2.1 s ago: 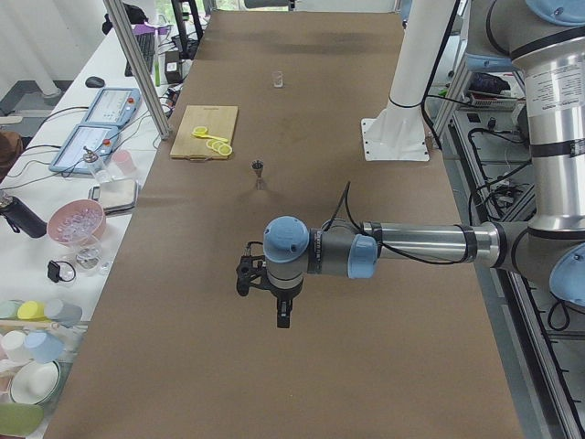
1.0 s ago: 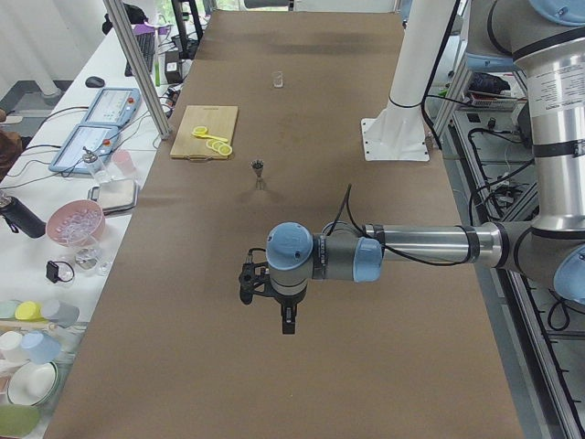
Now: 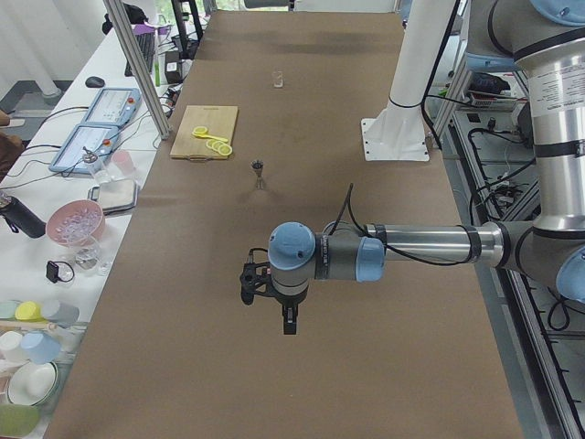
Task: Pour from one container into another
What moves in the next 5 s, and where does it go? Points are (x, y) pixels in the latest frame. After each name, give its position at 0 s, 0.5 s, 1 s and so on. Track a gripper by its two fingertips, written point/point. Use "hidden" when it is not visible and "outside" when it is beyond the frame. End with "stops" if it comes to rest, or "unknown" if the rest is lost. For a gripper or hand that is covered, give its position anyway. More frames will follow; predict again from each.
robot's left gripper: (289, 327)/(290, 292) (289, 330)/(289, 296) (290, 324)/(290, 290) (276, 275)/(271, 243) (259, 229)/(253, 201) (263, 192)/(259, 168) (278, 168)/(274, 146) (294, 161)/(290, 141) (289, 167)/(288, 147) (272, 165)/(275, 149) (273, 166)/(275, 149)
robot's right gripper: (294, 12)/(296, 4) (291, 15)/(291, 8) (288, 20)/(285, 15) (282, 30)/(275, 24) (278, 34)/(269, 28) (284, 40)/(272, 32) (304, 50)/(290, 45) (313, 60)/(297, 59) (314, 63)/(299, 64) (298, 62)/(282, 62) (288, 64)/(272, 62)

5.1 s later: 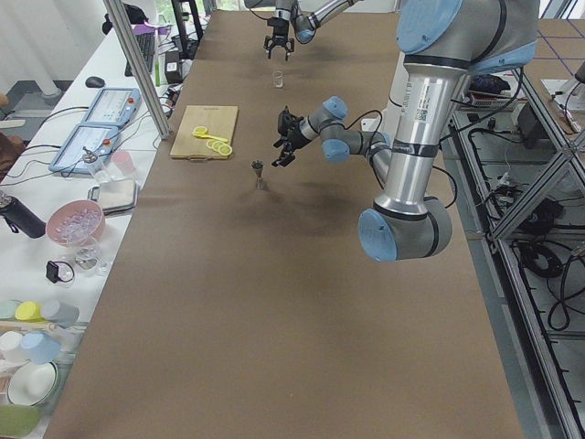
robot's left gripper: (273, 166)/(275, 148) (273, 166)/(274, 149) (279, 176)/(278, 158) (273, 177)/(271, 159) (271, 179)/(269, 162) (270, 182)/(268, 164) (269, 183)/(267, 166) (265, 185)/(263, 168) (260, 182)/(258, 166) stops
robot's right gripper: (287, 64)/(271, 62) (285, 65)/(269, 63) (283, 67)/(267, 64) (282, 68)/(266, 66) (286, 73)/(271, 72) (285, 77)/(270, 76) (284, 81)/(268, 79) (284, 83)/(269, 81) (285, 84)/(269, 83) stops

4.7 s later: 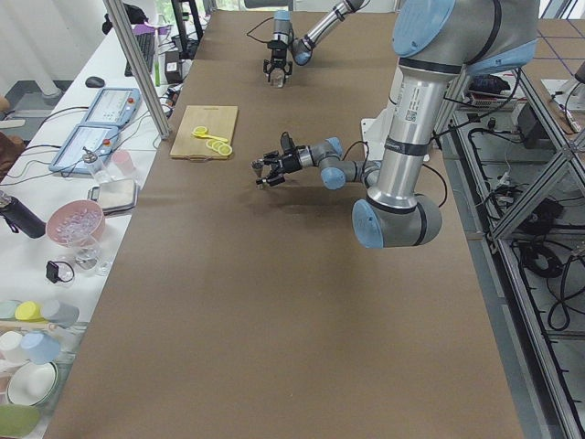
metal jigger: (259, 175) (259, 175) (259, 175) (259, 175) (259, 175) (259, 175) (259, 175) (257, 172) (255, 170) (254, 163) (252, 152)
small clear glass cup: (278, 80) (278, 80) (278, 79) (275, 73) (273, 70) (267, 58) (260, 46) stops
robot's left gripper: (256, 182)/(254, 167) (256, 183)/(254, 168) (260, 185)/(258, 170) (260, 185)/(258, 172) (258, 185)/(256, 172) (256, 184)/(254, 174) (254, 182)/(253, 173) (254, 182)/(253, 173) (252, 179)/(251, 174) (245, 168)/(245, 164) (239, 162)/(239, 158)
robot's right gripper: (285, 86)/(271, 85) (284, 87)/(272, 86) (282, 87)/(273, 86) (280, 82)/(271, 81) (275, 77)/(266, 75) (268, 64)/(259, 63) (265, 56)/(256, 54) stops

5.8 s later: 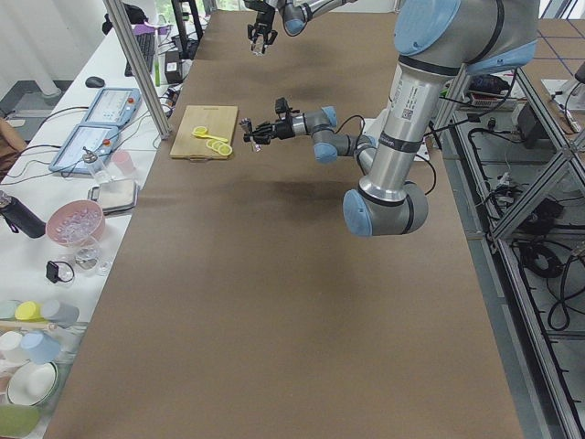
metal jigger: (250, 134) (260, 123) (270, 112) (277, 102) (284, 94) (287, 89) (290, 86) (292, 85) (295, 83) stops
small clear glass cup: (258, 47) (261, 46) (264, 44) (270, 43) (279, 42) (288, 44) (296, 50) stops
robot's left gripper: (243, 141)/(244, 139) (255, 128)/(256, 125) (266, 113)/(268, 110) (275, 101)/(278, 99) (280, 95)/(284, 93) (283, 92)/(286, 89) (285, 89)/(288, 87) (290, 86)/(293, 84) stops
robot's right gripper: (263, 57)/(254, 54) (266, 60)/(257, 58) (269, 57)/(259, 56) (274, 51)/(265, 49) (286, 52)/(276, 50) (296, 56)/(286, 54) (302, 61)/(291, 58) stops

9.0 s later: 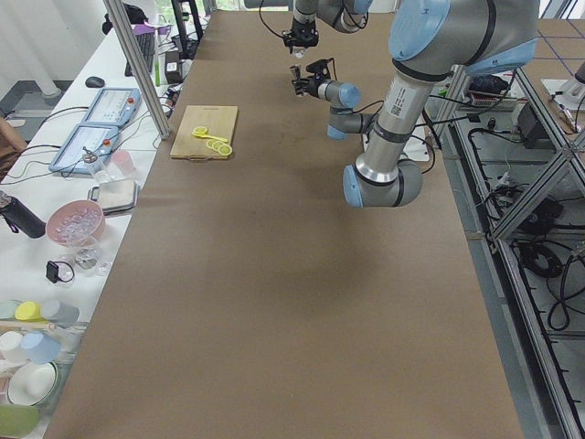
metal jigger: (298, 80) (298, 80) (298, 80) (298, 80) (298, 80) (298, 79) (298, 79) (298, 79) (293, 80) (273, 87) (253, 93)
small clear glass cup: (298, 52) (297, 54) (295, 55) (295, 55) (295, 54) (295, 52) (296, 47) (298, 42) (296, 38) (285, 36) (274, 34)
robot's left gripper: (293, 83)/(296, 81) (293, 82)/(297, 80) (293, 82)/(297, 80) (293, 82)/(297, 80) (293, 82)/(296, 80) (293, 81)/(296, 80) (293, 82)/(296, 80) (292, 81)/(296, 79) (292, 81)/(296, 79) (285, 81)/(289, 79) (252, 87)/(255, 85)
robot's right gripper: (303, 56)/(292, 56) (303, 56)/(292, 56) (300, 58)/(289, 58) (300, 58)/(289, 58) (300, 57)/(289, 57) (299, 56)/(288, 56) (300, 54)/(289, 54) (303, 47)/(292, 47) (297, 39)/(286, 38) (289, 37)/(279, 36) (278, 39)/(268, 39)

